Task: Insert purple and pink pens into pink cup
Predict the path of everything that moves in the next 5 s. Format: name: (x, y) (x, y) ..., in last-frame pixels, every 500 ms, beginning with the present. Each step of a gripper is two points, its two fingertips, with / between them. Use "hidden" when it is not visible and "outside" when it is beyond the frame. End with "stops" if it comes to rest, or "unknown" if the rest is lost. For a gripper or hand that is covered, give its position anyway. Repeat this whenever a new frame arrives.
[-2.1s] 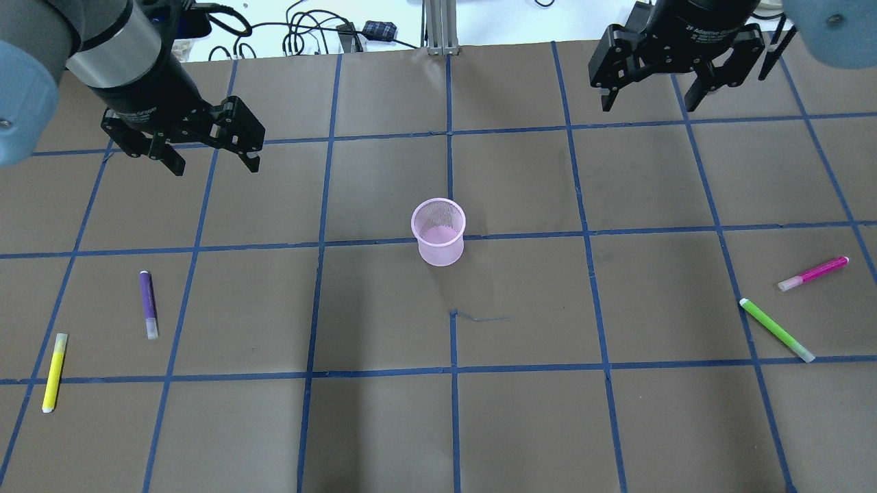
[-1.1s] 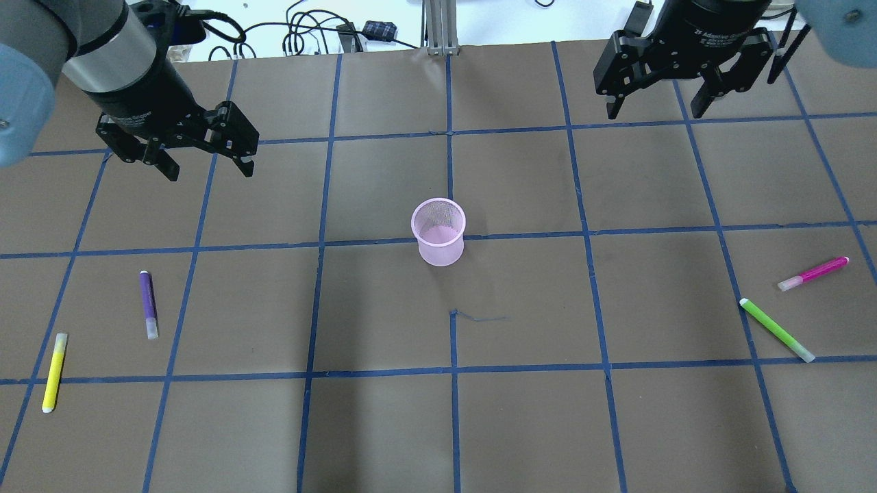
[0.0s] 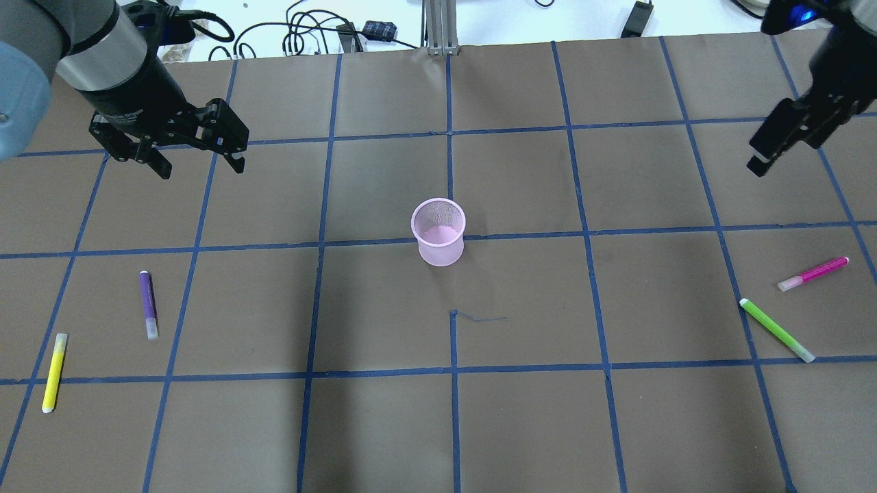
purple pen: (148, 304) (148, 304) (148, 304) (148, 304) (148, 304) (148, 304) (148, 304) (148, 304) (148, 303) (130, 282) (113, 261)
robot's left gripper: (172, 174)/(239, 168) (119, 190)/(181, 174) (83, 225)/(140, 205) (77, 236)/(131, 216) (88, 259)/(139, 241) (106, 276)/(154, 259) (118, 284)/(164, 267) (126, 288)/(167, 273) (134, 287)/(164, 275) (144, 281)/(152, 278) (113, 244)/(122, 241)
robot's right gripper: (762, 169)/(815, 143) (859, 236)/(871, 193) outside/(868, 227) (866, 283)/(842, 235) (842, 277)/(817, 232) (836, 280)/(810, 235) (843, 275)/(814, 233) (845, 284)/(815, 245) (846, 285)/(823, 255) (841, 281)/(826, 260) (839, 274)/(830, 262)

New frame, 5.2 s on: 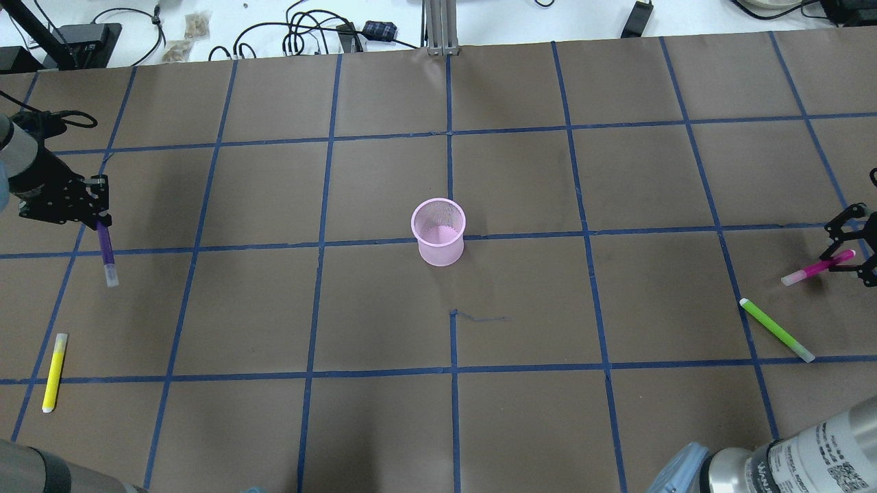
purple pen: (106, 252) (104, 232) (117, 218) (120, 219) (121, 221) (122, 222) (122, 223) (124, 222) (126, 221) (150, 207) (208, 185)
pink pen: (818, 267) (796, 237) (700, 192) (599, 174) (509, 172) (447, 190) hidden hidden hidden hidden (441, 227)
robot's left gripper: (100, 226)/(109, 223) (97, 198)/(107, 195) (109, 186)/(120, 184) (112, 188)/(123, 186) (113, 190)/(124, 188) (115, 192)/(125, 189) (115, 193)/(125, 191) (116, 194)/(126, 191) (116, 193)/(126, 191) (130, 181)/(140, 179) (196, 148)/(207, 145)
robot's right gripper: (842, 269)/(834, 257) (816, 234)/(808, 221) (717, 196)/(711, 182) (625, 180)/(622, 167) (511, 179)/(511, 165) (462, 202)/(464, 187) (479, 210)/(478, 195) (473, 217)/(471, 203) (467, 214)/(465, 199) (467, 217)/(460, 169) (511, 182)/(511, 122)

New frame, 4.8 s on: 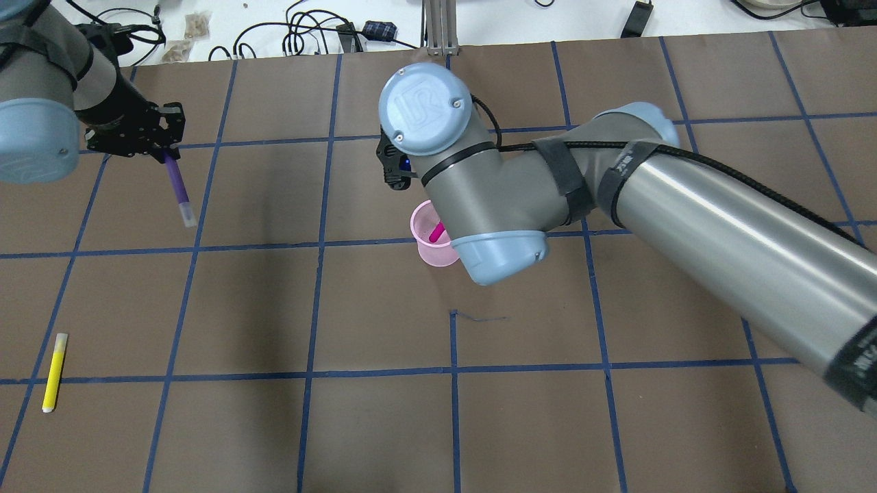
purple pen: (178, 190) (258, 177) (331, 174) (377, 175) (407, 182) (421, 202) (425, 212) (428, 228) stops
robot's left gripper: (167, 159)/(177, 156) (239, 144)/(248, 140) (311, 143)/(321, 138) (359, 146)/(368, 142) (387, 145)/(396, 141) (401, 169)/(409, 165) (405, 183)/(413, 179) (410, 191)/(425, 183) (395, 189)/(442, 166) (349, 160)/(401, 143) (308, 156)/(364, 143)
robot's right gripper: (486, 196)/(482, 139) (555, 170)/(565, 108) (583, 174)/(613, 115) (584, 178)/(642, 136) (582, 158)/(656, 134) (584, 143)/(664, 136) (585, 142)/(666, 139) (586, 142)/(667, 139) (586, 142)/(667, 139) (586, 143)/(667, 140) (593, 139)/(674, 138)

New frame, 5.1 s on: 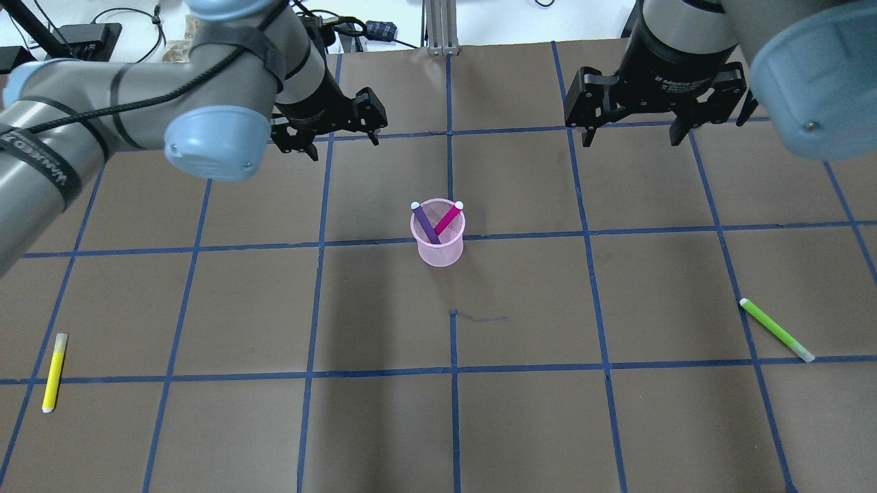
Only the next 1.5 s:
robot's left gripper: (296, 157)/(352, 144) (215, 166)/(277, 160) (184, 182)/(253, 181) (183, 191)/(252, 190)

